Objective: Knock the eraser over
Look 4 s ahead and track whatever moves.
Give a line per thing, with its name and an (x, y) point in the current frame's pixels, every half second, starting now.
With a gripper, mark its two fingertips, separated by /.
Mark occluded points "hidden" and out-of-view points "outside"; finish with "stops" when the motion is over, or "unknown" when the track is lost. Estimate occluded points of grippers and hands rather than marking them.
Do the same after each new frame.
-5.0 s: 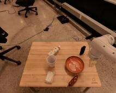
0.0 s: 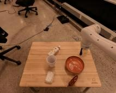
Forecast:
robot's right gripper: (82, 55)/(79, 46) (81, 55)/(79, 46) (81, 55)/(78, 46) (81, 53)/(79, 45) (83, 54)/(81, 46) (85, 55)/(83, 47) (84, 56)/(83, 48) (84, 55)/(82, 48) (83, 55)/(81, 48)

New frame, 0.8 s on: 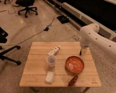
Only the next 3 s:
robot's right gripper: (81, 55)/(78, 46) (81, 54)/(79, 45) (82, 54)/(80, 46) (85, 54)/(83, 46) (84, 56)/(83, 48) (84, 55)/(82, 48) (83, 55)/(81, 48)

